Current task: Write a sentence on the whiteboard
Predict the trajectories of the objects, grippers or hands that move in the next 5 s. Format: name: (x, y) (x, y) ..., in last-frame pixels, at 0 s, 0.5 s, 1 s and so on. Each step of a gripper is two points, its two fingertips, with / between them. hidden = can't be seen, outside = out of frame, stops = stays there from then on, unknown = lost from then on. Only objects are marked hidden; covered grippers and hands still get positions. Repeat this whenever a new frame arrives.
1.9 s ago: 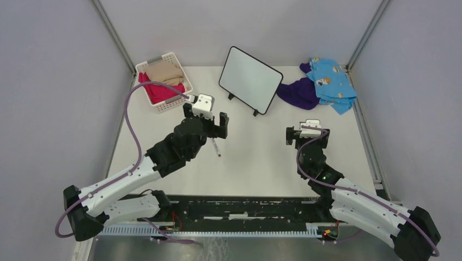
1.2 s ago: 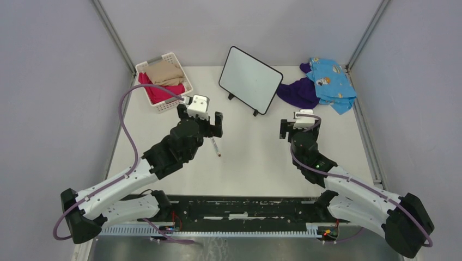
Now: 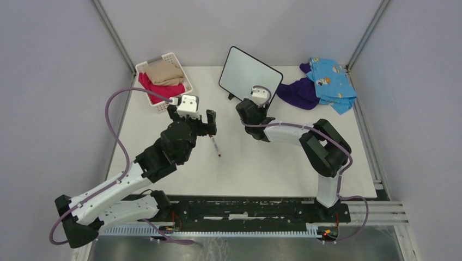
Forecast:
black-framed whiteboard: (250, 80) (250, 80) (250, 80) (250, 80) (254, 87) (258, 97) (260, 109) (258, 113) stops
robot's left gripper: (190, 109)/(214, 112) (190, 109)/(214, 112) (190, 109)/(214, 112) (190, 109)/(214, 112) (190, 109)/(214, 112) (192, 110)/(216, 113) (196, 112)/(219, 116) (196, 112)/(218, 113) (196, 110)/(214, 106) (197, 107)/(212, 103) (208, 111)/(221, 108)
robot's right gripper: (249, 110)/(260, 112) (250, 114)/(260, 115) (252, 110)/(261, 112) (254, 112)/(260, 113) (262, 115)/(264, 116) (272, 128)/(275, 127) (277, 140)/(280, 139) (276, 143)/(279, 142) (271, 147)/(286, 141) (273, 145)/(287, 142) (275, 148)/(286, 145)

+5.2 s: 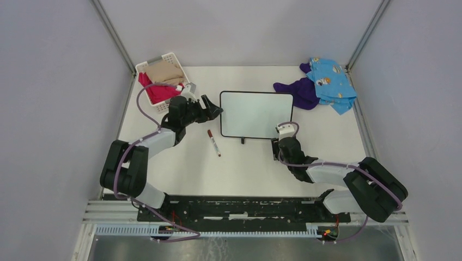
robot's left gripper: (210, 112)/(222, 110) (216, 116)/(225, 114) (222, 120)/(231, 119) (226, 122)/(234, 121) (228, 123)/(236, 123) (232, 126)/(240, 126) (233, 126)/(236, 126) (232, 126)/(236, 127) stops
robot's right gripper: (275, 148)/(286, 145) (274, 145)/(283, 143) (275, 144)/(283, 143) (276, 144)/(283, 143) (278, 144)/(282, 143) (278, 143)/(282, 143) (280, 143)/(283, 142) stops

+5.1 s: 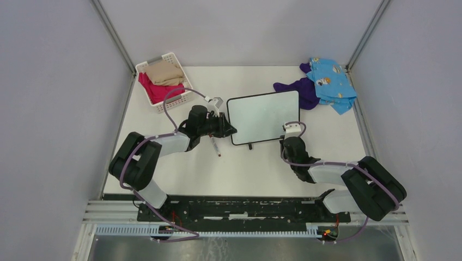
black-framed whiteboard: (263, 118) (263, 118) (263, 118) (262, 118) (260, 116) (255, 113) (250, 108) stops
robot's left gripper: (233, 130)/(236, 130) (225, 131)/(238, 132) (203, 110)/(221, 110) (197, 108)/(217, 110) (199, 109)/(218, 112) (200, 110)/(220, 113) (200, 110)/(219, 113) (199, 110)/(218, 112) (179, 106)/(200, 104) (175, 106)/(197, 103) (172, 107)/(194, 103)
robot's right gripper: (283, 145)/(287, 144) (279, 145)/(293, 143) (281, 144)/(291, 142) (281, 143)/(286, 141) (281, 141)/(284, 140) (274, 135)/(277, 135) (267, 130)/(270, 130) (264, 133)/(276, 131) (244, 145)/(254, 139) (215, 147)/(221, 142) (214, 148)/(219, 144)

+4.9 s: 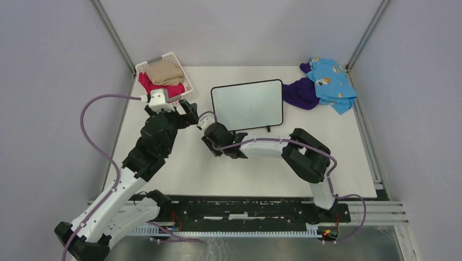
white marker pen: (215, 145) hidden (222, 146) hidden hidden hidden (246, 157) (254, 156) (255, 156) (257, 155) (261, 155)
red marker cap: hidden hidden (212, 137) (212, 137) (211, 136) (223, 142) (238, 147) (245, 145) (245, 145) hidden (254, 144)
robot's left gripper: (173, 107)/(194, 103) (172, 107)/(193, 103) (172, 107)/(194, 104) (174, 108)/(196, 104) (175, 108)/(196, 105) (174, 108)/(196, 105) (175, 108)/(196, 105) (176, 108)/(198, 105) (178, 108)/(200, 106) (179, 108)/(201, 106) (202, 111)/(220, 112)
robot's right gripper: (213, 148)/(218, 143) (217, 149)/(219, 146) (245, 163)/(248, 160) (223, 153)/(231, 145) (222, 150)/(226, 145) (232, 151)/(232, 151) (254, 158)/(254, 158) (256, 159)/(258, 157) (253, 154)/(256, 151) (256, 154)/(256, 154) (260, 155)/(260, 155)

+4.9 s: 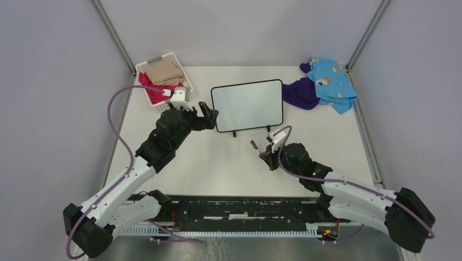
red marker cap: (254, 144) (257, 141) (261, 134) (259, 135) (258, 135) (258, 134) (256, 134) (255, 136) (254, 137) (251, 135) (238, 116)
robot's left gripper: (197, 110)/(217, 111) (239, 120)/(251, 126) (253, 131)/(261, 135) (256, 132)/(261, 135) (260, 135)/(261, 136) (261, 136)/(261, 136) (258, 134)/(259, 135) (257, 136)/(258, 136) (254, 135)/(255, 135) (253, 135)/(254, 135) (236, 114)/(237, 115)
robot's right gripper: (260, 155)/(260, 155) (260, 152)/(260, 152) (261, 146)/(261, 146) (259, 148)/(259, 148) (258, 148)/(258, 148) (252, 153)/(257, 145) (249, 155)/(252, 149) (248, 150)/(249, 149) (249, 150)/(249, 150) (249, 151)/(249, 150) (255, 150)/(255, 150)

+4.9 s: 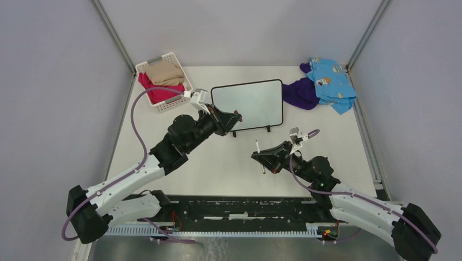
white marker pen: (261, 156) (276, 153) (275, 154) (274, 154) (274, 154) (272, 152) (262, 153) stops
red marker cap: (238, 116) hidden hidden hidden hidden (214, 160) stops
robot's left gripper: (239, 114)/(239, 114) (211, 148)/(212, 148) (213, 160)/(214, 160) (217, 159)/(218, 159) (212, 157)/(223, 158) (210, 134)/(228, 136) (237, 118)/(250, 128) (245, 120)/(254, 132) (253, 133)/(256, 142) (257, 139)/(258, 143) (258, 141)/(258, 141)
robot's right gripper: (253, 153)/(253, 153) (271, 153)/(271, 153) (271, 156)/(271, 156) (271, 155)/(272, 155) (271, 154)/(271, 154) (268, 151)/(268, 151) (257, 151)/(257, 150) (255, 150)/(255, 150) (251, 149)/(251, 149) stops

